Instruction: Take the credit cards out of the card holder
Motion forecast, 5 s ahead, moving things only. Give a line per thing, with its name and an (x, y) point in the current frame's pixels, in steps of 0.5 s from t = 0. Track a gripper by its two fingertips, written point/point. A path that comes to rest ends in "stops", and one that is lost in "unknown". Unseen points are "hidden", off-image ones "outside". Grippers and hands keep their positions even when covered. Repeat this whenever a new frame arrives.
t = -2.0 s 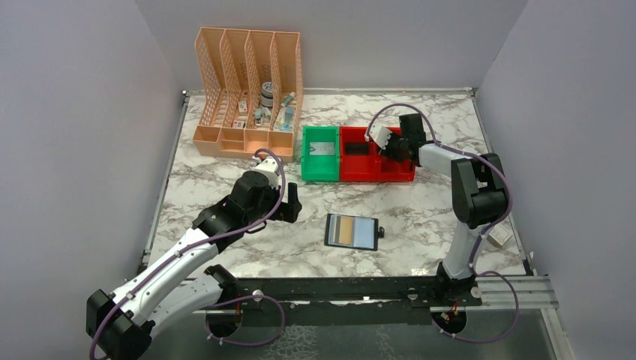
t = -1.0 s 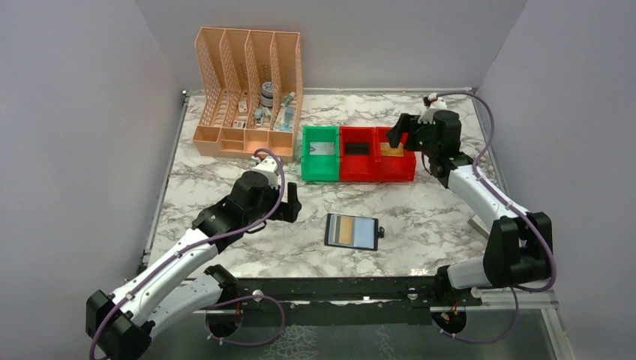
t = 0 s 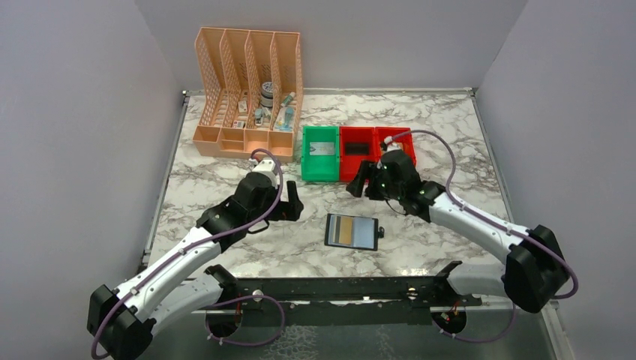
robot's left gripper: (274, 203)/(302, 205) (259, 199)/(287, 196) (254, 200)/(283, 197) (255, 201)/(284, 198) (284, 206)/(309, 207) (312, 218)/(326, 219) (326, 222)/(337, 224) (335, 228)/(340, 229) (332, 229)/(335, 229) stops
robot's right gripper: (348, 187)/(366, 189) (330, 168)/(350, 167) (324, 170)/(344, 167) (321, 178)/(339, 175) (334, 182)/(352, 180) (345, 222)/(353, 224) (347, 229)/(352, 231) (348, 229)/(351, 231) (349, 228)/(350, 229) stops

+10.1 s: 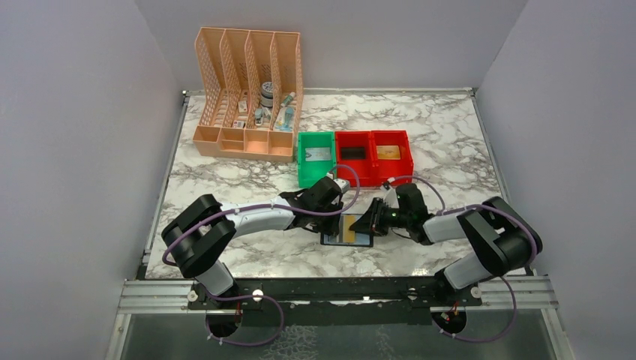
gold card with black stripe: (347, 229) (345, 229) (347, 228) (349, 228) (350, 228) (351, 229) (362, 206) (387, 174) (404, 154) (398, 143) (385, 151)
robot's left gripper: (334, 230)/(337, 232) (335, 231)/(337, 232) (335, 231)/(337, 232) (335, 232)/(338, 233) (336, 232)/(338, 233) (337, 233)/(339, 234) (334, 230)/(337, 231) (324, 218)/(333, 223) (288, 193)/(313, 200) (267, 187)/(296, 194) (253, 188)/(284, 193)
robot's right gripper: (350, 228)/(352, 229) (347, 227)/(349, 229) (349, 226)/(350, 227) (349, 226)/(350, 227) (350, 226)/(350, 227) (350, 228)/(351, 229) (360, 210)/(360, 210) (390, 177)/(391, 177) (411, 155)/(412, 155) (396, 145)/(397, 145) (392, 143)/(392, 142)

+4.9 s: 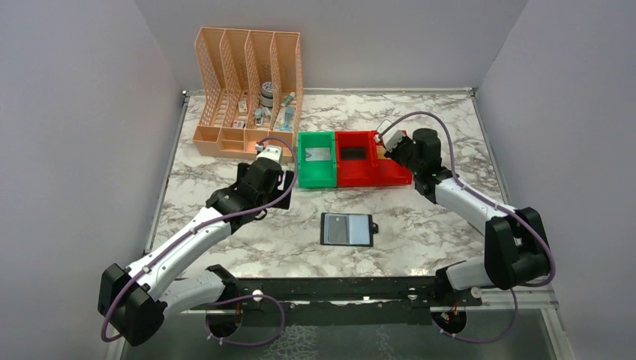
robot's right gripper: (393, 143)/(393, 142) (394, 146)/(394, 145) (391, 150)/(391, 149) (389, 148)/(389, 147) (386, 151)/(387, 148) (388, 153)/(389, 148) (387, 154)/(389, 149) (387, 155)/(389, 149) (385, 141)/(393, 136) (388, 156)/(392, 156) (387, 161)/(391, 161)

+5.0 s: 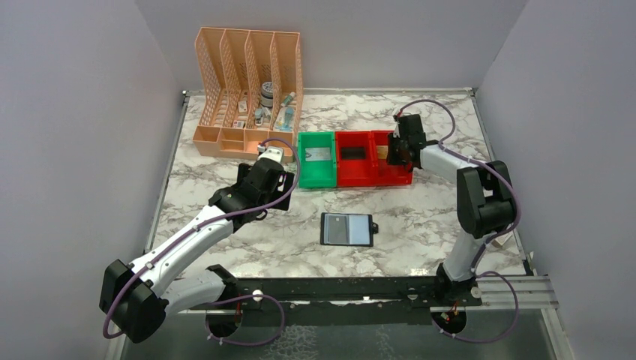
robot's left gripper: (252, 189)/(283, 195) (252, 189)/(283, 195) (253, 190)/(283, 196) (253, 190)/(283, 196) (249, 187)/(280, 192) (243, 184)/(275, 188) (241, 184)/(273, 187) (240, 184)/(272, 186) (240, 184)/(272, 187) (243, 186)/(275, 189) (285, 201)/(311, 204)
robot's right gripper: (387, 160)/(391, 160) (390, 160)/(394, 160) (390, 158)/(394, 158) (390, 156)/(395, 156) (387, 144)/(402, 146) (364, 161)/(383, 165) (324, 213)/(342, 212) (331, 223)/(344, 222) (334, 223)/(342, 222) (338, 220)/(339, 220) (343, 222)/(343, 222)

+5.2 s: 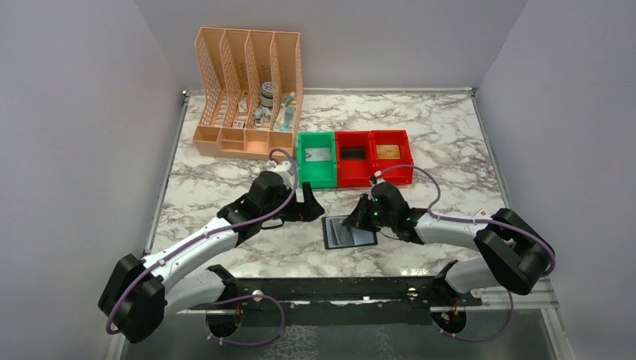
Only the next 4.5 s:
robot's left gripper: (303, 209)/(324, 210) (326, 227)/(339, 226) (334, 228)/(342, 226) (339, 227)/(345, 226) (352, 226)/(356, 226) (358, 228)/(367, 228) (347, 227)/(356, 227) (352, 225)/(361, 225) (351, 230)/(360, 230) (353, 232)/(360, 231)
robot's right gripper: (344, 222)/(344, 222) (344, 221)/(344, 221) (345, 221)/(346, 222) (349, 218)/(355, 219) (360, 210)/(365, 211) (366, 204)/(370, 205) (357, 220)/(361, 220) (362, 219)/(365, 220) stops

